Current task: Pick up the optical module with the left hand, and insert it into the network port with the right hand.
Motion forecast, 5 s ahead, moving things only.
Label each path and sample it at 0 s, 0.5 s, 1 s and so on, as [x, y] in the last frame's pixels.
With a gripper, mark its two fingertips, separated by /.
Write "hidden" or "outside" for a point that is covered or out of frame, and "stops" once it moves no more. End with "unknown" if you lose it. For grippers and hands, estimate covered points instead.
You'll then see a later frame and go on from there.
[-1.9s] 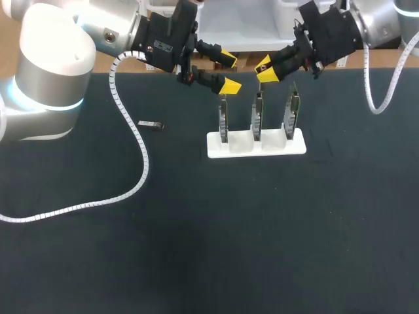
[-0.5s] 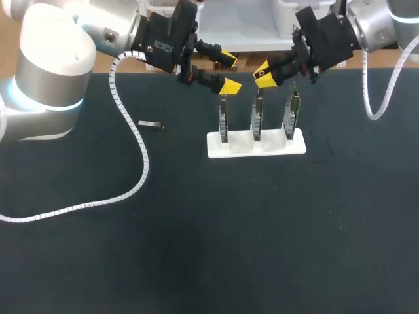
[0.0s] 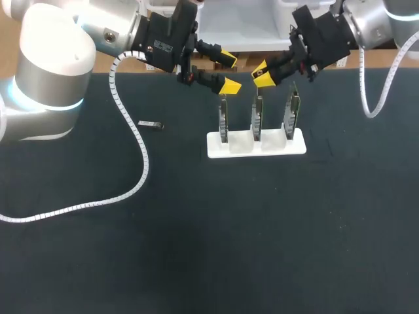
robot's right gripper: [256, 81]/[254, 77] [256, 81]/[255, 77] [256, 82]/[255, 78] [256, 85]/[255, 81] [256, 87]/[255, 83] [255, 88]/[253, 82] [257, 90]/[250, 65] [258, 80]/[251, 58] [255, 69]/[254, 66] stops

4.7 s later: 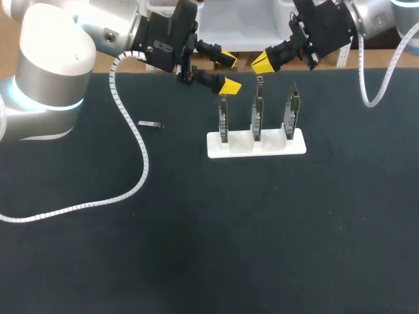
small silver optical module: [259, 90] [259, 93] [259, 96] [259, 100] stops
robot's right gripper: [254, 68]/[254, 68] [256, 70]/[256, 70] [255, 78]/[255, 78] [255, 84]/[255, 84] [254, 87]/[254, 86] [255, 75]/[254, 75] [270, 76]/[264, 60] [294, 78]/[284, 54] [315, 80]/[305, 56] [323, 79]/[311, 55] [328, 80]/[317, 56]

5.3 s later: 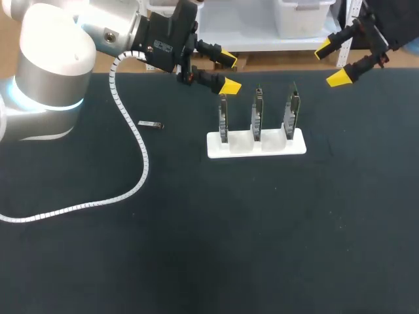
robot's left gripper: [234, 63]/[237, 87] [232, 62]/[235, 88] [187, 77]/[189, 104] [158, 99]/[162, 122] [156, 102]/[161, 125] [125, 66]/[124, 97] [130, 70]/[122, 97] [145, 77]/[137, 100] [153, 85]/[144, 105] [152, 85]/[143, 105] [148, 97]/[144, 116]

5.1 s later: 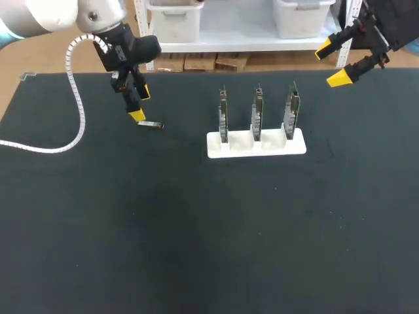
robot's left gripper: [146, 98]/[142, 118] [142, 110]/[140, 132] [145, 109]/[143, 134] [149, 117]/[144, 139] [151, 114]/[146, 136] [146, 117]/[141, 139] [147, 117]/[141, 139] [146, 113]/[140, 134] [147, 117]/[141, 136] [147, 119]/[141, 138] [144, 115]/[138, 134]

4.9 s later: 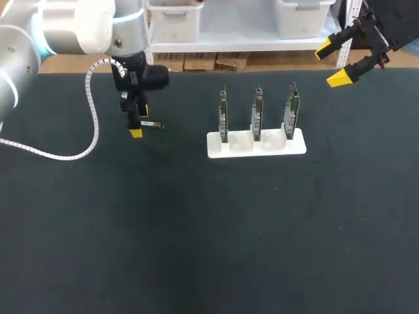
small silver optical module: [151, 125] [151, 125] [151, 125] [154, 120] [159, 101] [162, 86] [160, 85] [160, 84] [160, 84] [173, 78] [203, 60]
robot's left gripper: [144, 116]/[138, 135] [146, 113]/[140, 133] [144, 120]/[140, 132] [147, 125]/[146, 127] [150, 103]/[149, 106] [161, 86]/[158, 89] [157, 89]/[154, 92] [157, 89]/[154, 93] [156, 89]/[154, 93] [171, 80]/[169, 85] [200, 61]/[199, 66]

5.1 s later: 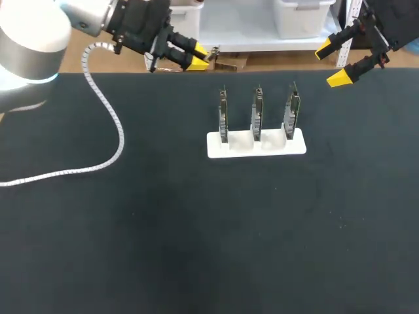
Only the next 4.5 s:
small silver optical module: [209, 57] [241, 52] [252, 55] [253, 53] [258, 49] [284, 37] [294, 58] [299, 71] [294, 63] [303, 59]
robot's left gripper: [207, 60]/[206, 64] [238, 55]/[237, 61] [249, 58]/[248, 64] [249, 57]/[248, 62] [251, 49]/[250, 54] [281, 41]/[281, 47] [290, 63]/[291, 69] [296, 78]/[297, 83] [289, 68]/[291, 73] [298, 64]/[300, 69]

